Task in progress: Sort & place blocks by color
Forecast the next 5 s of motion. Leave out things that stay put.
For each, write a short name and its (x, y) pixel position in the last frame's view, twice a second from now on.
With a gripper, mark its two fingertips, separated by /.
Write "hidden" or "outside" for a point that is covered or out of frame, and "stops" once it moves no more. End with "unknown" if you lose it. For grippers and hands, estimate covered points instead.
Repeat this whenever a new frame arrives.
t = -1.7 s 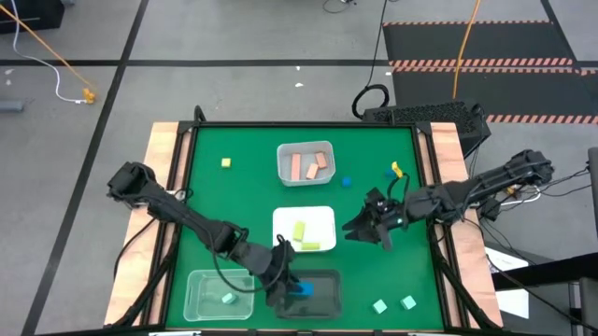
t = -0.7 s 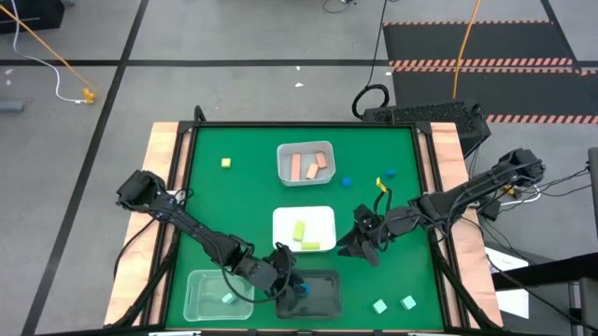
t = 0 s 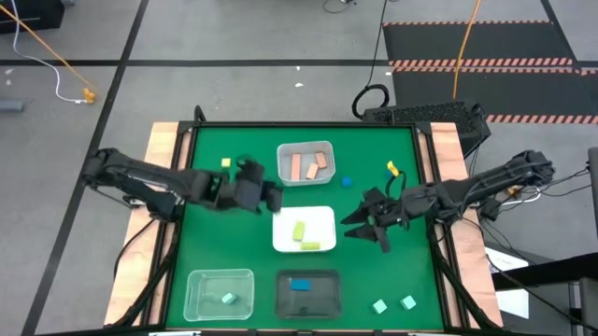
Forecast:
robot's left gripper: (276, 182)/(284, 187) (231, 154)/(242, 154) (218, 151)/(229, 152) (217, 158)/(227, 159) (222, 164)/(231, 164) (222, 160)/(232, 159) (228, 165)/(237, 167) (239, 171)/(247, 175) (230, 159)/(237, 164) (229, 153)/(237, 158) (220, 146)/(232, 155)
robot's right gripper: (344, 233)/(342, 222) (348, 216)/(347, 205) (345, 199)/(345, 189) (344, 178)/(346, 169) (344, 172)/(347, 164) stops

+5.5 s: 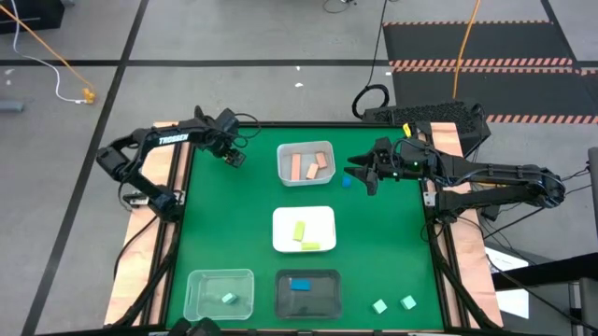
yellow cube: hidden hidden hidden hidden (244, 134) (271, 154) (295, 191) (302, 219) (303, 229) (310, 237) (318, 235)
robot's left gripper: (224, 153)/(233, 159) (224, 152)/(233, 159) (224, 154)/(229, 158) (230, 143)/(236, 146) (243, 129)/(246, 133) (274, 149)/(273, 153) (298, 188)/(298, 193) (304, 219)/(307, 223) (303, 228)/(307, 231) (301, 228)/(307, 232) (308, 226)/(313, 231)

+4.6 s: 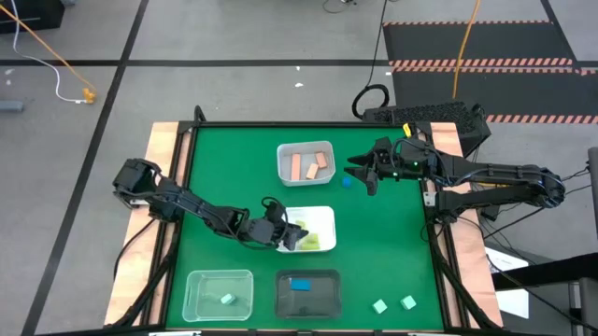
yellow cube: (312, 239) (319, 234) (326, 229) stops
robot's left gripper: (302, 227)/(309, 232) (309, 224)/(314, 229) (310, 199)/(313, 205) (299, 160)/(303, 166) (292, 144)/(296, 150) (289, 137)/(293, 142) stops
robot's right gripper: (344, 169)/(347, 160) (344, 169)/(347, 160) (343, 165)/(346, 156) (348, 139)/(352, 132) (348, 131)/(352, 125) (346, 157)/(354, 155) (347, 183)/(356, 182) (342, 180)/(351, 180) (340, 179)/(350, 180) (343, 181)/(348, 180) (349, 177)/(355, 177)

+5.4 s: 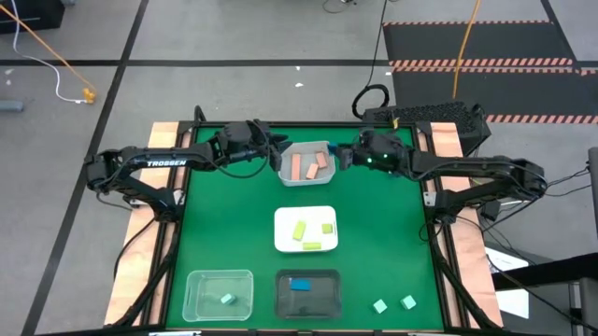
blue cylinder block: (333, 149) (329, 139) (324, 132) (316, 131) (301, 141) (289, 151) (289, 152) (289, 156) (290, 175) (291, 206) (289, 245)
robot's left gripper: (288, 137)/(292, 143) (297, 138)/(301, 144) (298, 140)/(305, 155) (292, 128)/(304, 147) (295, 134)/(305, 153) (295, 134)/(305, 152) (298, 141)/(303, 151) (298, 144)/(303, 154) (301, 164)/(305, 175) (302, 200)/(304, 210) (304, 242)/(303, 252)
robot's right gripper: (329, 147)/(333, 146) (325, 136)/(328, 134) (326, 130)/(328, 128) (318, 129)/(318, 129) (292, 140)/(291, 140) (289, 149)/(289, 149) (289, 150)/(289, 150) (298, 156)/(296, 157) (317, 174)/(313, 178) (335, 199)/(330, 202) (354, 190)/(347, 189)

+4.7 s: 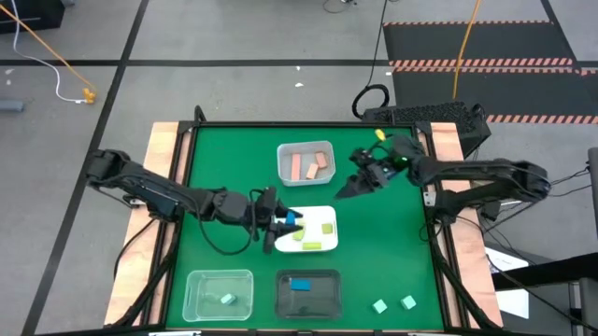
blue cylinder block: (291, 219) (288, 262) (287, 294) (292, 306) (294, 304) (296, 299) stops
robot's left gripper: (303, 217)/(303, 227) (300, 264)/(296, 275) (300, 296)/(293, 308) (306, 289)/(299, 304) (316, 269)/(308, 290) (320, 195)/(323, 216) (315, 172)/(320, 192) (314, 171)/(320, 191) (313, 165)/(320, 184) (312, 154)/(320, 172) (311, 155)/(319, 173)
robot's right gripper: (342, 196)/(336, 198) (353, 198)/(351, 196) (370, 221)/(379, 220) (376, 222)/(387, 221) (382, 190)/(392, 189) (385, 181)/(395, 181) (379, 177)/(388, 176) (368, 157)/(373, 157) (371, 148)/(380, 145) (385, 158)/(395, 160) (379, 166)/(390, 167)

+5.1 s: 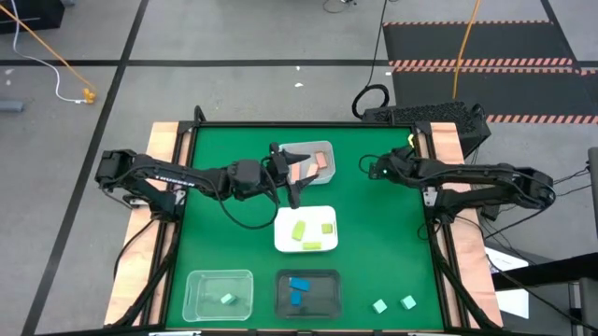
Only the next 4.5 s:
blue triangular block: hidden hidden hidden hidden hidden hidden (349, 134) (345, 144) (343, 151) (340, 165)
robot's right gripper: (379, 167)/(390, 168) (382, 171)/(394, 170) (383, 172)/(394, 172) (383, 168)/(394, 169) (386, 169)/(389, 169) (364, 155)/(367, 155) (347, 133)/(347, 133) (344, 143)/(343, 144) (343, 148)/(342, 148) (338, 162)/(337, 163)

